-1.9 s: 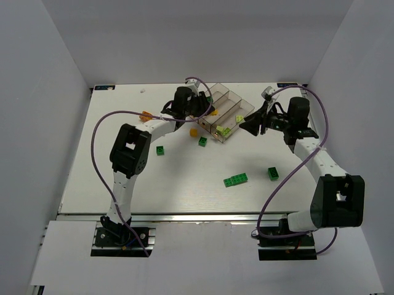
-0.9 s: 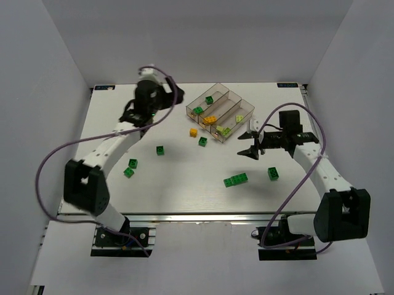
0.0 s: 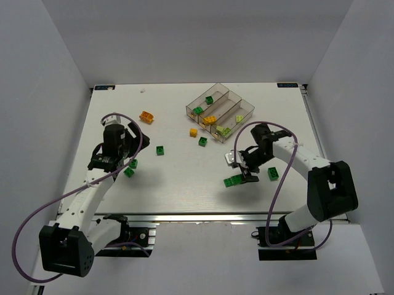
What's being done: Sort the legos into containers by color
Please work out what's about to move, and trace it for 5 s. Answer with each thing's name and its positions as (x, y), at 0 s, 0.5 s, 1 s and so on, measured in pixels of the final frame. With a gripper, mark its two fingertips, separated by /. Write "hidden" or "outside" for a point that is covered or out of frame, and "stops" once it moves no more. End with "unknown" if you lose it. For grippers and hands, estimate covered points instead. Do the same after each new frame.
flat green plate: (230, 182) (230, 182) (230, 182) (229, 180) (211, 150) (198, 144) (194, 147) (193, 146) (186, 129) (191, 104) (195, 104)
long green brick: (239, 179) (239, 179) (239, 179) (237, 178) (219, 151) (207, 146) (202, 147) (202, 147) (211, 137) (222, 129) (226, 126)
robot's left gripper: (133, 147)/(147, 138) (132, 146)/(147, 137) (140, 147)/(154, 139) (158, 148)/(169, 144) (180, 154)/(188, 150) (187, 148)/(192, 144) (189, 147)/(193, 144) (191, 145)/(192, 145) (182, 129)/(183, 128) (190, 99)/(192, 98) (195, 98)/(201, 97)
robot's right gripper: (240, 184)/(233, 167) (241, 184)/(235, 169) (244, 184)/(239, 172) (242, 182)/(239, 175) (222, 155)/(222, 148) (207, 150)/(208, 143) (204, 153)/(204, 145) (203, 153)/(203, 145) (212, 142)/(215, 134) (223, 135)/(227, 129) (228, 132)/(232, 127)

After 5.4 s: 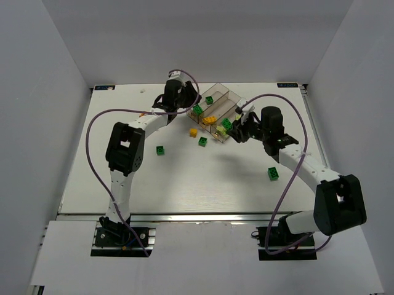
long green brick: (227, 124) (218, 105) (212, 98) hidden hidden hidden hidden hidden hidden (207, 104) (207, 104)
robot's left gripper: (193, 99)/(201, 97) (165, 110)/(176, 107) (139, 142)/(152, 136) (137, 149)/(150, 143) (134, 152)/(148, 145) (133, 154)/(146, 147) (133, 155)/(147, 147) (133, 154)/(147, 146) (134, 151)/(147, 144) (141, 130)/(154, 118) (146, 122)/(156, 108)
robot's right gripper: (227, 131)/(231, 126) (218, 111)/(223, 106) (212, 98)/(215, 92) (213, 92)/(215, 85) (212, 92)/(213, 85) (209, 100)/(210, 93) (209, 103)/(209, 96) (209, 105)/(209, 97) (208, 106)/(209, 93) (215, 98)/(217, 91) (218, 124)/(221, 119)

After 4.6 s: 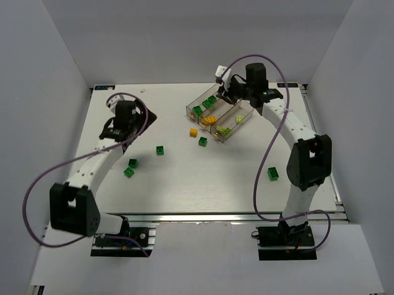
rounded orange brick: hidden (147, 117) (147, 117) (147, 117) (178, 114) (204, 107) (210, 104) (212, 111) (212, 116) hidden hidden
robot's left gripper: (140, 128)/(154, 116) (146, 122)/(156, 108) (146, 125)/(154, 111) (145, 120)/(149, 114) (181, 120)/(186, 118) (204, 110)/(209, 111) (207, 106)/(213, 107) (205, 105)/(215, 107) (168, 111)/(171, 110) (136, 132)/(150, 124) (130, 146)/(144, 137)
robot's right gripper: (216, 96)/(217, 93) (219, 125)/(222, 119) (229, 120)/(233, 115) (230, 121)/(234, 116) (239, 115)/(239, 115) (240, 118)/(240, 118) (241, 121)/(241, 120) (237, 132)/(241, 123) (212, 135)/(213, 130) (186, 139)/(190, 128) (188, 135)/(193, 126)

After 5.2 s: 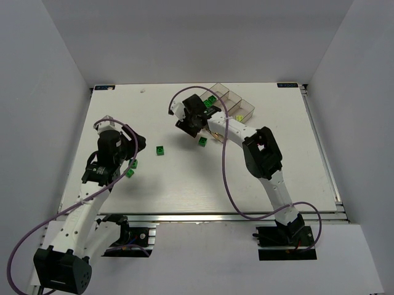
small orange square brick: hidden hidden (193, 133) (214, 108) (221, 108) (225, 106) hidden hidden (230, 103) stops
small green square brick: (160, 151) (160, 151) (160, 151) (160, 151) (160, 151) (160, 151) (160, 151) (160, 151) (160, 151) (160, 150) (169, 137)
robot's left gripper: (130, 147)/(144, 138) (131, 148)/(144, 140) (129, 153)/(143, 142) (128, 155)/(142, 144) (128, 158)/(142, 145) (125, 167)/(141, 154) (136, 158)/(149, 144) (151, 153)/(162, 139) (155, 156)/(165, 143) (157, 154)/(163, 146) (164, 139)/(171, 133)
robot's right gripper: (190, 134)/(194, 125) (193, 135)/(195, 130) (193, 136)/(195, 132) (213, 105)/(217, 102) (218, 109)/(223, 104) (216, 113)/(225, 100) (217, 122)/(221, 113) (219, 128)/(224, 117) (221, 129)/(227, 118) (221, 129)/(227, 118) (228, 123)/(230, 120)

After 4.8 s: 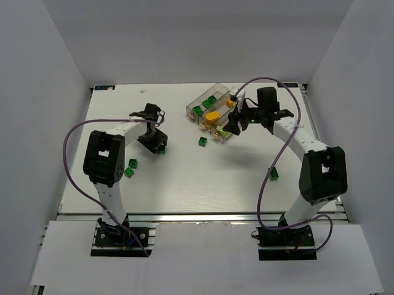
small green square brick: (161, 150) (184, 110) (194, 102) (198, 111) stops
green rectangular brick: (273, 174) (273, 174) (273, 174) (273, 174) (273, 174) (271, 172) (259, 157) (246, 142) (233, 126) (210, 101) (205, 97)
robot's left gripper: (159, 152)/(165, 145) (175, 116)/(183, 111) (191, 102)/(199, 99) (190, 103)/(201, 98) (161, 101)/(178, 93) (135, 122)/(151, 112) (132, 136)/(148, 125) (131, 138)/(146, 127) (130, 139)/(146, 128) (127, 144)/(143, 132) (127, 148)/(143, 136)
robot's right gripper: (223, 129)/(228, 118) (233, 120)/(234, 118) (239, 122)/(242, 119) (239, 124)/(244, 118) (249, 133)/(253, 129) (261, 166)/(271, 162) (267, 171)/(278, 168) (262, 169)/(268, 167) (223, 118)/(226, 114) (201, 92)/(206, 89) (202, 94)/(207, 90)

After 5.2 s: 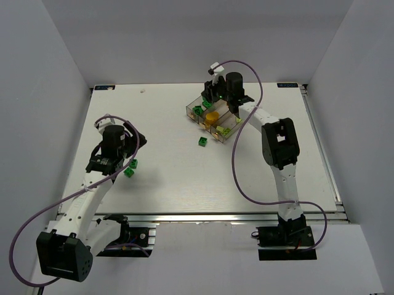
small green square brick: (133, 163) (133, 163) (133, 163) (133, 163) (133, 163) (134, 161) (151, 145) (181, 119) (200, 103) (204, 100) (205, 99)
robot's left gripper: (127, 148)/(143, 136) (127, 153)/(142, 141) (126, 169)/(139, 155) (135, 170)/(144, 155) (132, 168)/(139, 157) (131, 163)/(135, 157) (143, 149)/(147, 144) (185, 115)/(189, 112) (199, 103)/(204, 100) (201, 100)/(209, 95) (178, 107)/(184, 104)
robot's right gripper: (202, 93)/(208, 89) (197, 100)/(207, 89) (202, 115)/(203, 110) (205, 126)/(206, 119) (205, 126)/(206, 119) (206, 126)/(207, 118) (208, 124)/(209, 119) (223, 120)/(223, 119) (225, 125)/(225, 124) (225, 130)/(227, 125) (214, 137)/(215, 128)

